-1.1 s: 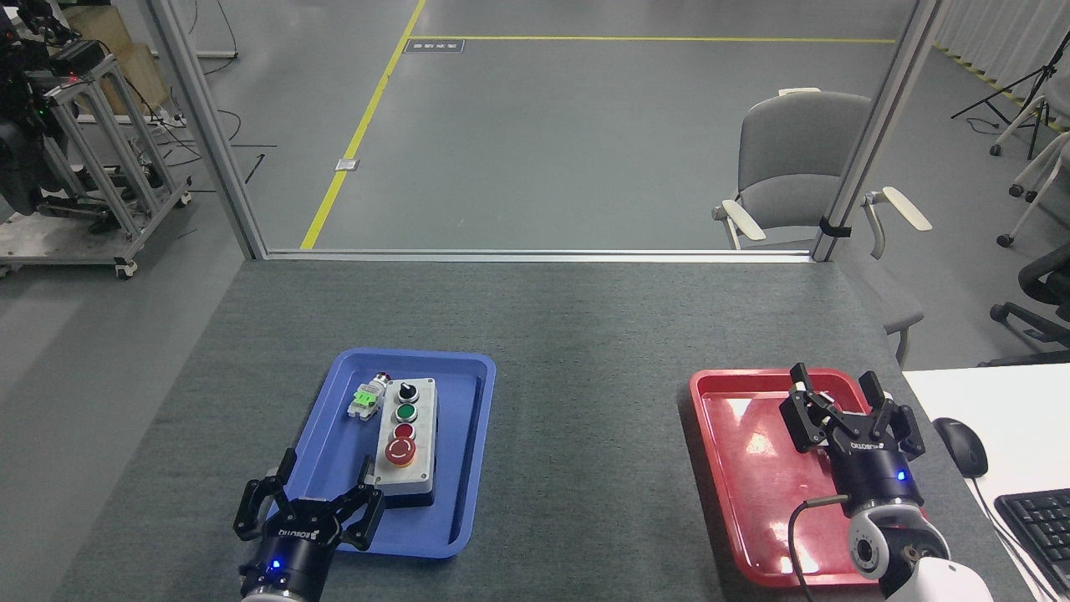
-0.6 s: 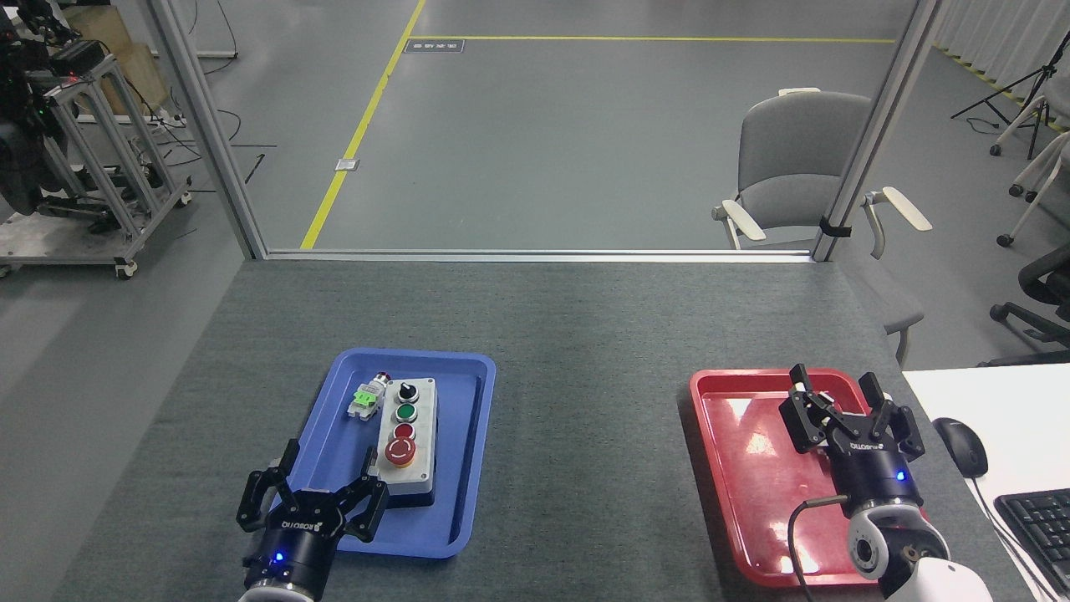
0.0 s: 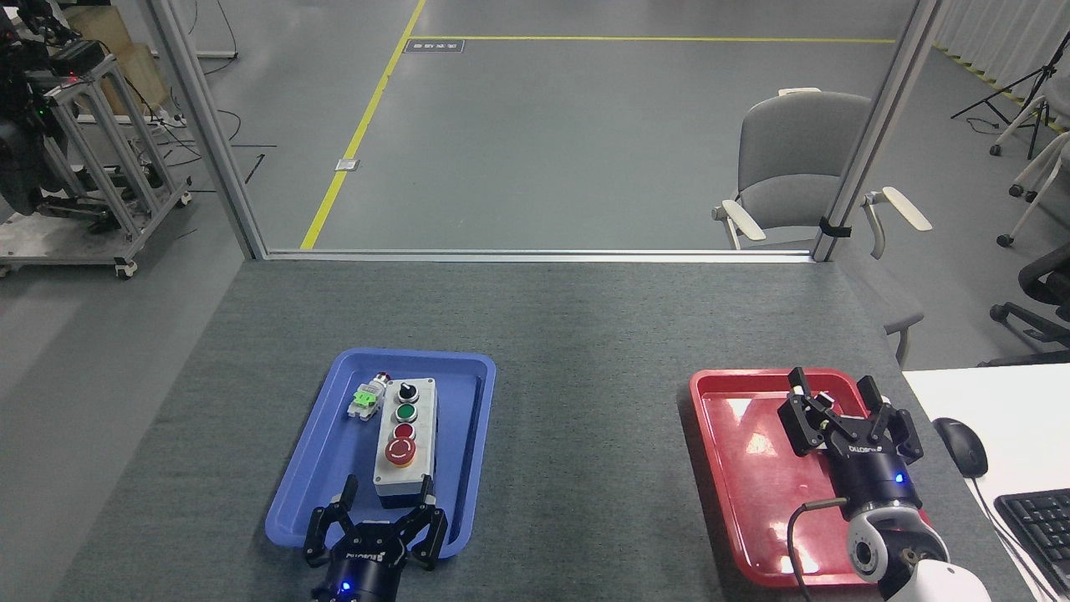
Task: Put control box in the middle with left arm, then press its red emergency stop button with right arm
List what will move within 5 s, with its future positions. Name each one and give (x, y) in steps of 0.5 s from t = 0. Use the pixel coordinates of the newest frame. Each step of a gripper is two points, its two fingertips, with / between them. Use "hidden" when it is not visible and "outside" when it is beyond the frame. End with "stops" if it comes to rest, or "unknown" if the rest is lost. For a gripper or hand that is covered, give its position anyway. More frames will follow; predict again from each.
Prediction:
grey control box with buttons: (406, 440) (406, 440) (406, 440) (404, 437) (403, 430) (415, 412) (472, 393) (546, 432) (544, 458) (557, 465) (566, 469)
robot's left gripper: (352, 477)/(421, 475) (347, 487)/(416, 483) (369, 479)/(435, 478) (367, 468)/(431, 467) (397, 451)/(397, 451) (403, 428)/(403, 428) (472, 405)/(472, 405) (548, 448)/(548, 448) (530, 478)/(530, 478) (517, 485)/(581, 492) (536, 484)/(602, 494)

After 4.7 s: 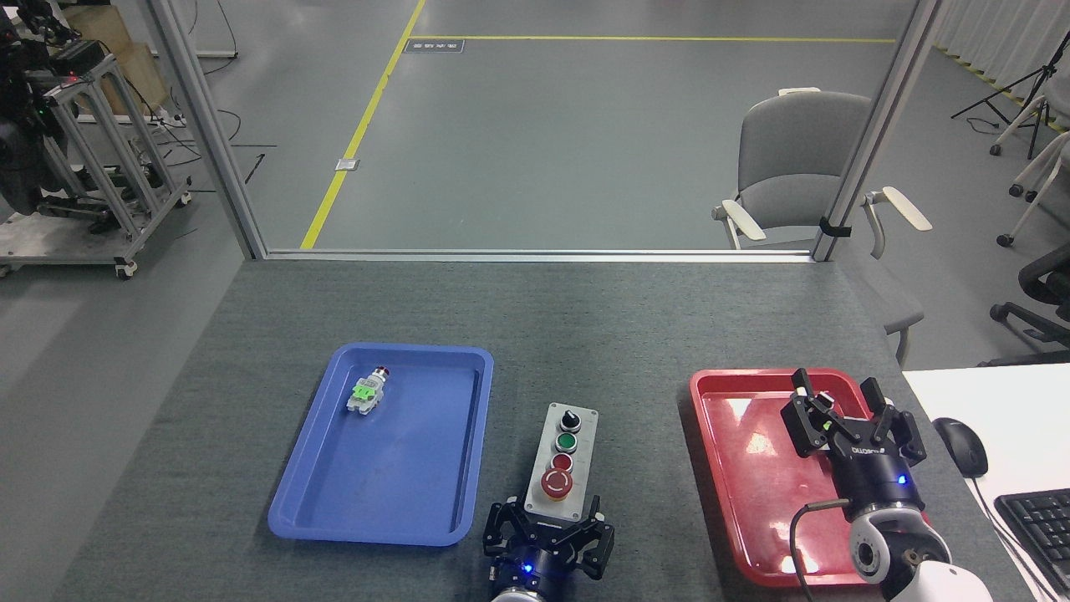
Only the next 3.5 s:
robot's left gripper: (526, 485)/(590, 494) (537, 480)/(606, 492) (378, 457)/(450, 463) (250, 433)/(321, 436) (239, 427)/(311, 431) (244, 428)/(314, 425) (264, 442)/(330, 435) (259, 449)/(325, 437)
robot's right gripper: (862, 381)/(799, 374) (862, 379)/(811, 373) (743, 358)/(743, 358) (617, 424)/(617, 424) (566, 451)/(566, 451) (558, 468)/(558, 468) (567, 462)/(547, 481) (743, 357)/(693, 367)

